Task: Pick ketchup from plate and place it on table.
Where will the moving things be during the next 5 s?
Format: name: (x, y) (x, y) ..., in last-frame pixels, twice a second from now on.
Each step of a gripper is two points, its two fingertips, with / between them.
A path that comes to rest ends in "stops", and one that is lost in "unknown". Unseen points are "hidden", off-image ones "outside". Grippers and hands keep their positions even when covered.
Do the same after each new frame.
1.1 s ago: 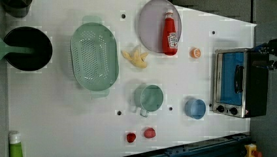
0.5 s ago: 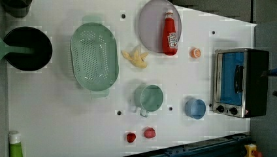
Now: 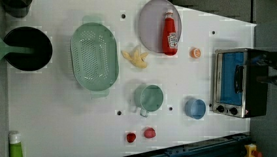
red ketchup bottle: (170, 35) (170, 35) (170, 35) (170, 35) (170, 35) (168, 33) (169, 31) (172, 30) (201, 29) (205, 47) (202, 67)
black robot gripper: (244, 64)/(258, 81) (211, 61)/(226, 72) (191, 55)/(206, 62) (178, 45)/(193, 50) (169, 42)/(184, 45) (160, 43)/(175, 45) (160, 42)/(175, 44) (163, 41)/(177, 42) (190, 41)/(206, 43) (194, 57)/(210, 59) (192, 75)/(207, 77)

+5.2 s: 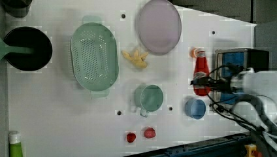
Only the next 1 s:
red ketchup bottle: (201, 75) (192, 76) (184, 77)

